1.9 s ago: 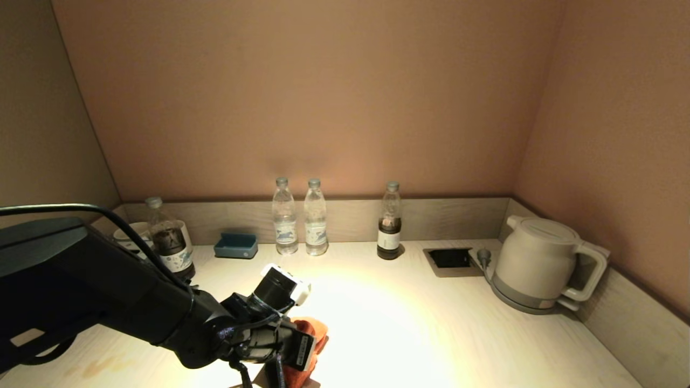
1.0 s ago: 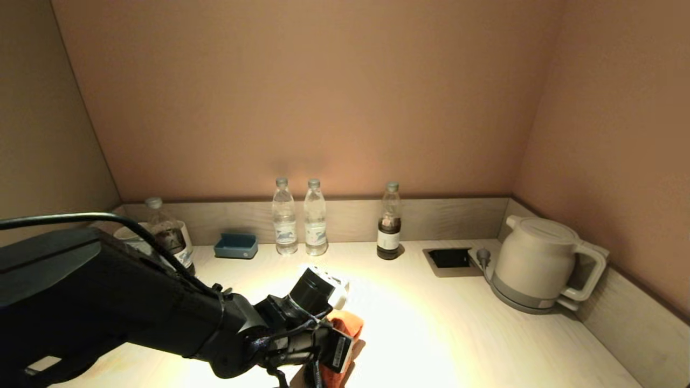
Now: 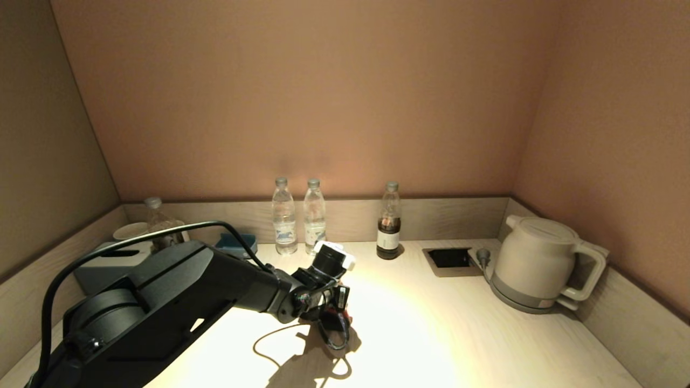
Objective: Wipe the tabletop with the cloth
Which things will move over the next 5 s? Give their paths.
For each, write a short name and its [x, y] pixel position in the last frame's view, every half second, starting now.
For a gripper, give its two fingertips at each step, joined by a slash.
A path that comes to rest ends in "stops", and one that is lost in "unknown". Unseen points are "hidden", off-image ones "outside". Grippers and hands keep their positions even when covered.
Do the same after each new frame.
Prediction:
orange cloth: [332, 305] [299, 291] [266, 298] [237, 311] [225, 337] [243, 358] [288, 364] [322, 355] [329, 337] [305, 312] [281, 287]
black robot gripper: [331, 295]/[340, 300] [297, 284]/[306, 288] [265, 291]/[272, 296] [237, 304]/[244, 310] [225, 330]/[233, 336] [241, 352]/[250, 357] [285, 357]/[295, 362] [320, 347]/[330, 352] [327, 328]/[337, 332] [304, 304]/[313, 309] [281, 281]/[290, 285]

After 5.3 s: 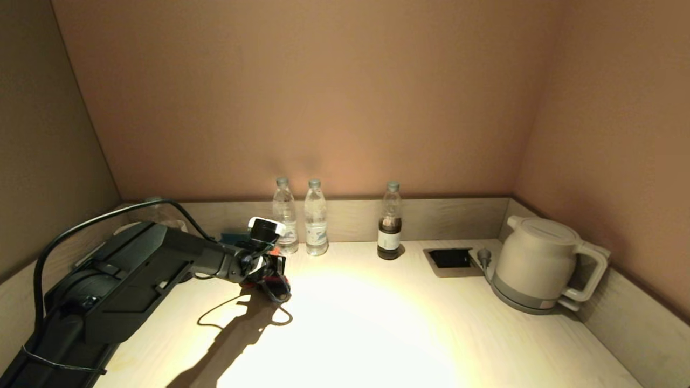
orange cloth: [268, 274] [292, 279] [315, 285] [335, 289] [313, 281] [290, 288] [267, 295] [244, 303] [217, 331] [190, 342] [165, 347]
black robot gripper: [268, 268]/[277, 273] [291, 273]/[300, 277] [314, 277]/[323, 281] [334, 281]/[342, 285] [310, 275]/[319, 279] [287, 282]/[295, 286] [264, 289]/[271, 294] [241, 297]/[246, 303] [215, 325]/[220, 331] [192, 335]/[196, 342] [170, 338]/[173, 347]

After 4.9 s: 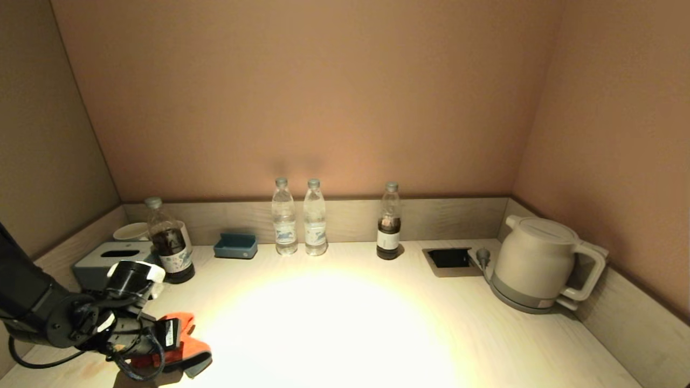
orange cloth: [169, 346] [139, 353] [116, 356] [96, 359] [83, 362] [81, 367] [79, 372] [124, 365] [170, 358] [213, 356] [247, 361]
black robot gripper: [175, 337]/[178, 346] [143, 343]/[145, 352] [120, 346]/[122, 355] [97, 349]/[99, 357] [84, 351]/[86, 360] [80, 357]/[82, 365] [75, 362]/[79, 371] [125, 353]/[128, 361] [175, 343]/[177, 352] [219, 342]/[222, 350] [254, 349]/[257, 358]

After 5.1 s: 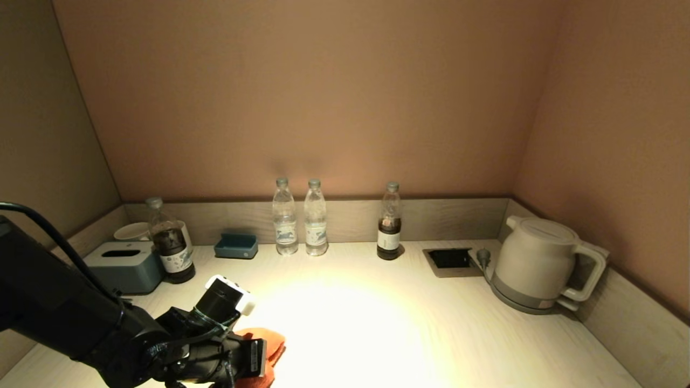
orange cloth: [256, 362] [248, 353] [131, 308] [37, 328] [64, 334] [90, 339] [131, 339] [195, 331] [259, 323] [251, 338] [244, 352]
black robot gripper: [263, 351]/[265, 360] [255, 340]/[257, 348] [138, 286]/[141, 295] [44, 304]/[47, 312] [71, 314]/[74, 323] [98, 325]/[101, 333] [140, 328]/[143, 336] [203, 321]/[207, 329] [266, 314]/[271, 321] [257, 330]/[263, 337] [248, 346]/[254, 353]

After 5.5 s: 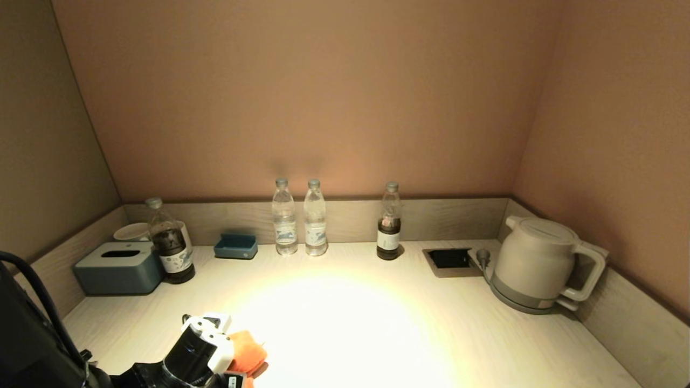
orange cloth: [237, 365] [175, 358] [117, 354] [90, 357] [83, 349] [122, 348] [176, 351] [230, 353] [235, 319] [126, 277] [71, 294]
black robot gripper: [239, 361]/[247, 368] [179, 352]/[186, 358] [121, 345]/[129, 351] [96, 343]/[103, 351] [88, 335]/[93, 344] [127, 336]/[132, 344] [182, 340]/[186, 348] [237, 344]/[241, 352] [237, 311]/[240, 320] [135, 273]/[139, 282] [83, 280]/[88, 288]

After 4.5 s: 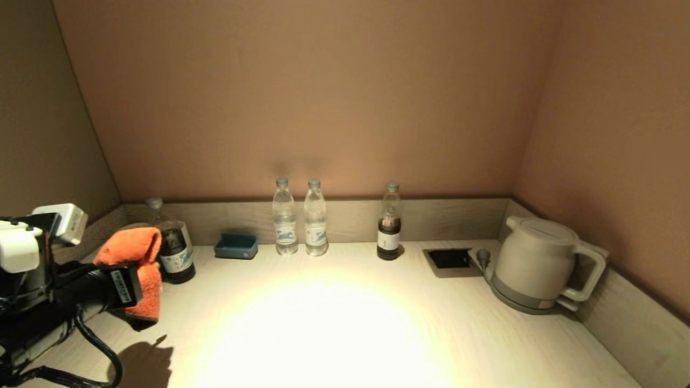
orange cloth: [129, 276] [75, 293] [50, 294] [48, 300] [60, 309] [68, 321] [71, 325] [72, 323] [72, 324] [75, 328] [80, 333]
black robot gripper: [138, 273]/[142, 281] [87, 280]/[92, 287] [60, 280]/[67, 286] [55, 284]/[64, 289] [65, 290]/[74, 295] [69, 301]/[79, 304] [71, 305]/[81, 308] [72, 303]/[82, 306] [73, 303]/[82, 307] [76, 307]/[85, 311] [81, 313]/[91, 316]

